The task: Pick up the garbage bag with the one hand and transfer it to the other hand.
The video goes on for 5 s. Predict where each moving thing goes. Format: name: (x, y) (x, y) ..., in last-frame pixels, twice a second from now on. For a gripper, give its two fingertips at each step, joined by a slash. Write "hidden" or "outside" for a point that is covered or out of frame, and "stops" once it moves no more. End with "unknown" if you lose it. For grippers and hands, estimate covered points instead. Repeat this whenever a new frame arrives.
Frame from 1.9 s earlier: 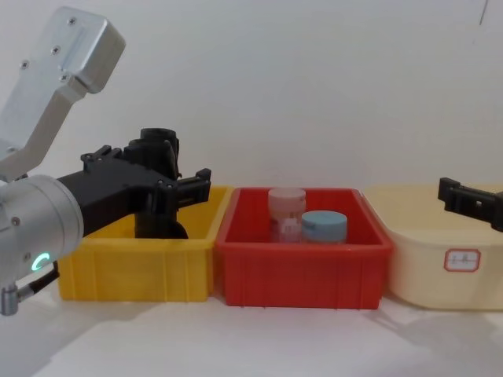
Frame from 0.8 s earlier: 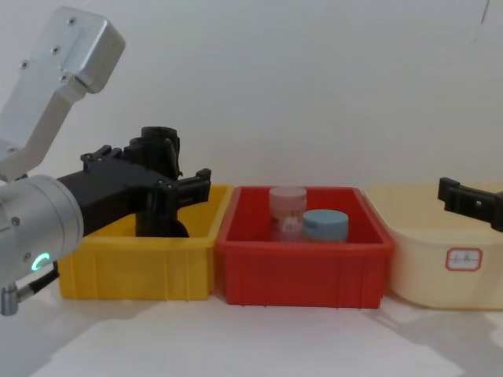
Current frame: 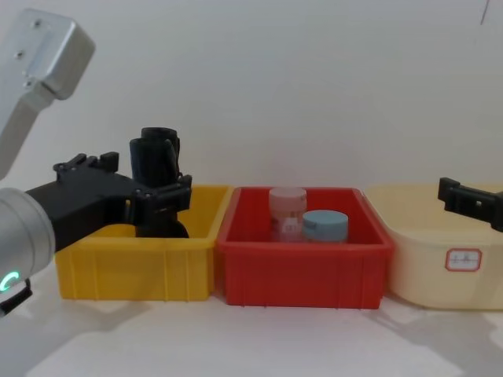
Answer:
black garbage bag roll with red label: (156, 208) (156, 208) (156, 208) (156, 208) (157, 208) (158, 207) (163, 199) (168, 180) (174, 160) (222, 119) (302, 122)
robot's left gripper: (122, 158)/(191, 182) (95, 160)/(165, 178) (90, 168)/(156, 179) (102, 164)/(164, 172) (111, 158)/(169, 164) (136, 164)/(190, 169) (154, 162)/(191, 165) (155, 144)/(182, 146) (165, 108)/(189, 111) (219, 63)/(241, 67) (302, 65)/(323, 68)

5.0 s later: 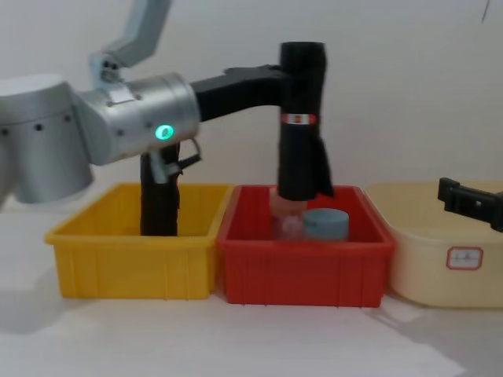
black garbage bag roll with red label: (302, 122) (356, 130) (386, 123) (416, 115) (423, 113) (427, 111) (428, 111) (428, 111) (426, 112) (424, 113) (439, 117)
robot's left gripper: (302, 65)/(323, 68) (356, 76)/(376, 78) (391, 70)/(412, 71) (420, 56)/(442, 58) (430, 52)/(452, 54) (432, 52)/(454, 53) (433, 51)/(455, 52) (433, 51)/(455, 52) (433, 51)/(455, 52) (433, 51)/(455, 52) (429, 51)/(462, 52)
robot's right gripper: (440, 179)/outside (440, 179)/outside (440, 179)/outside (440, 178)/outside (441, 164)/outside (418, 157)/(490, 138) (395, 159)/(463, 140) (388, 155)/(454, 138) (377, 158)/(441, 140) (381, 156)/(424, 143) (387, 151)/(422, 142)

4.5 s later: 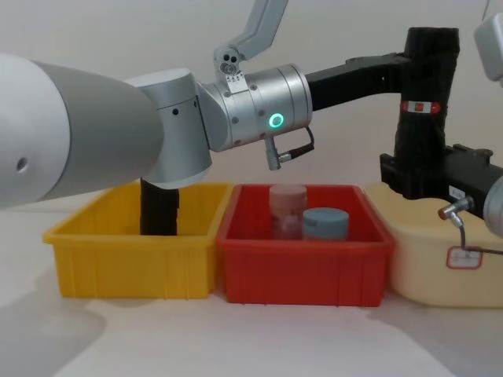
black garbage bag roll with red label: (424, 113) (439, 117) (454, 121) (483, 119) (501, 164) hidden hidden hidden hidden hidden hidden
robot's left gripper: (433, 51)/(455, 52) (429, 51)/(462, 52) (419, 50)/(472, 54) (419, 50)/(472, 54) (419, 50)/(472, 54) (416, 49)/(470, 52) (380, 40)/(436, 48) (325, 34)/(383, 47) (248, 32)/(311, 49) (154, 28)/(224, 49) (65, 21)/(144, 46)
robot's right gripper: (381, 156)/(424, 143) (387, 151)/(422, 142) (405, 152)/(440, 145) (448, 143)/(483, 141) (488, 132)/outside outside outside (483, 130)/outside (432, 162)/(494, 139) (403, 172)/(463, 150) (364, 175)/(421, 151)

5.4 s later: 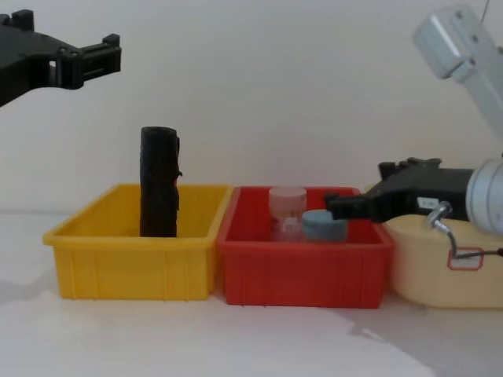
toothpick jar with blue lid: (324, 248) (324, 248) (324, 248) (324, 248) (324, 248) (324, 248) (325, 250) (326, 251) (325, 244) (334, 197) (375, 144)
robot's left gripper: (34, 16)/(117, 43) (21, 14)/(106, 42) (16, 13)/(102, 41) stops
robot's right gripper: (326, 194)/(378, 164) (297, 216)/(347, 181) (289, 219)/(338, 187) (283, 218)/(333, 192) (283, 211)/(333, 190) (293, 213)/(342, 193) (298, 222)/(346, 200) (290, 230)/(336, 208) (296, 219)/(329, 207) (300, 174)/(335, 167) (344, 104)/(380, 100)

